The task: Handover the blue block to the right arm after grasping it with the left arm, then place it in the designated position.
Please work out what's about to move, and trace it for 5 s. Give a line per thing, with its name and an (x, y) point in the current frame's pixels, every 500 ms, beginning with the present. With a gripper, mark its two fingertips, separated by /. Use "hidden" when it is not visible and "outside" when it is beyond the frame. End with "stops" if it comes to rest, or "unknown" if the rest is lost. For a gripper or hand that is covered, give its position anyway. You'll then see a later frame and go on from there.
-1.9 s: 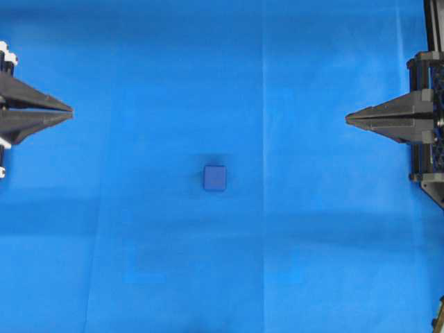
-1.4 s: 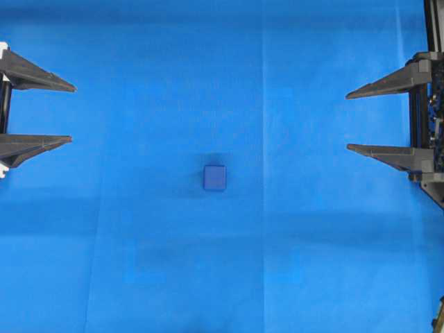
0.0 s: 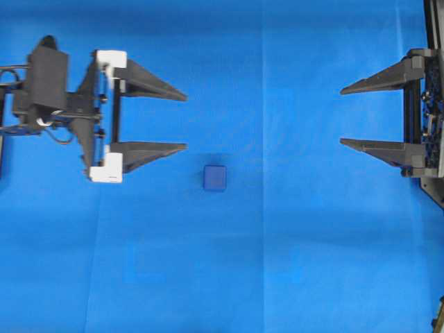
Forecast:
robot's left gripper: (187, 92)/(185, 153) (215, 100)/(213, 160) (227, 133)/(224, 189) (215, 140)/(214, 193) (217, 139)/(215, 193) (217, 139)/(215, 193) (217, 139)/(215, 193) (218, 144)/(216, 196) (219, 165)/(217, 211) (221, 169)/(219, 213) (220, 175)/(219, 203)
robot's right gripper: (347, 147)/(344, 85) (347, 147)/(344, 85) (347, 148)/(344, 85) (345, 149)/(342, 87) (344, 149)/(341, 88) (343, 149)/(341, 88) (343, 149)/(341, 88) (341, 150)/(339, 89) stops

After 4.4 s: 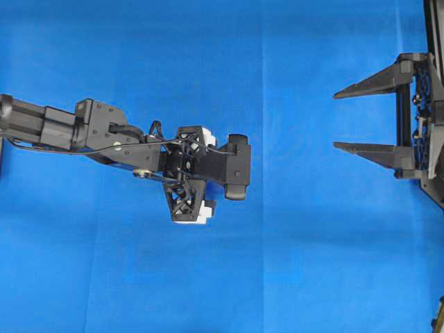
blue block: (215, 178) (215, 178) (216, 178) (210, 172) (200, 162) (193, 152) (192, 151) (192, 150) (192, 148) (189, 142) (179, 133)
robot's left gripper: (221, 169)/(219, 213) (221, 172)/(219, 210) (222, 172)/(221, 197) (216, 168)/(215, 193) (208, 154)/(207, 183) (201, 142)/(199, 174) (200, 141)/(198, 173) (200, 141)/(198, 173) (203, 140)/(201, 173) (202, 135)/(199, 168) (191, 121)/(189, 154)

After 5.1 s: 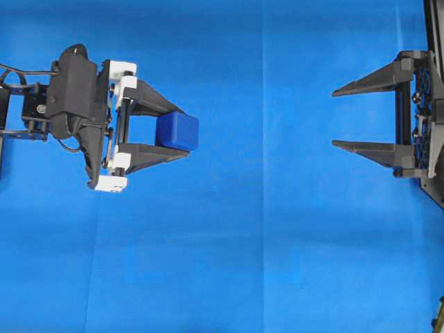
robot's right gripper: (338, 149)/(336, 88) (337, 150)/(335, 88) (337, 153)/(337, 88) (334, 151)/(339, 102) (327, 155)/(330, 118) (327, 155)/(330, 119) (327, 155)/(330, 119) (327, 155)/(330, 118) (327, 155)/(330, 119) (287, 153)/(282, 117) (226, 150)/(210, 117)

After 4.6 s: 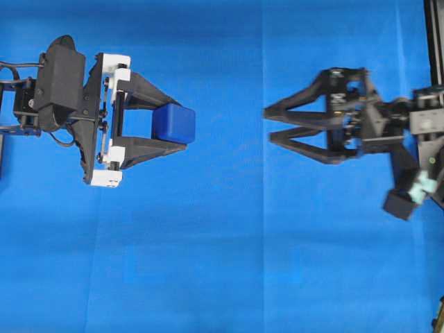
blue block: (173, 124) (173, 124) (173, 124) (174, 123) (174, 123) (174, 125) (187, 125) (233, 128) (254, 128) (259, 124) (260, 120)
robot's left gripper: (186, 113)/(184, 146) (186, 113)/(184, 146) (185, 113)/(184, 146) (185, 112)/(184, 145) (185, 111)/(184, 144) (186, 98)/(183, 158) stops
robot's right gripper: (276, 152)/(269, 115) (216, 148)/(199, 115) (177, 145)/(154, 116) (173, 137)/(161, 121) (174, 134)/(161, 118) (175, 134)/(161, 116) (181, 135)/(168, 118) (231, 140)/(222, 123) (252, 140)/(244, 118) (256, 143)/(251, 108) (255, 141)/(253, 107)

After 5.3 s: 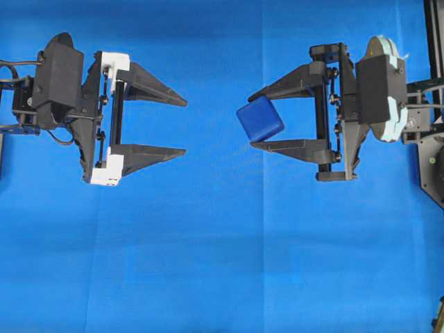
blue block: (260, 119) (261, 118) (261, 117) (270, 121) (288, 126) (291, 127) (272, 145) (244, 167) (220, 180) (215, 180) (209, 180)
robot's right gripper: (255, 141)/(254, 107) (255, 139)/(255, 105) (256, 139)/(255, 104) (262, 140)/(263, 107) (283, 148)/(285, 116) (284, 147)/(286, 115) (268, 162)/(269, 131) (238, 189)/(237, 162) (215, 203)/(212, 178) (207, 199)/(206, 175) (206, 200)/(205, 176)

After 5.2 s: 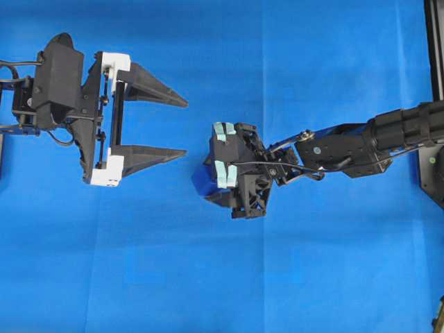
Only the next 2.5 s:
blue block: (207, 180) (227, 180) stops
robot's right gripper: (203, 203)/(203, 172) (203, 204)/(203, 170) (210, 190)/(212, 149) (253, 158)/(257, 112) (266, 157)/(268, 110) (264, 160)/(260, 112)

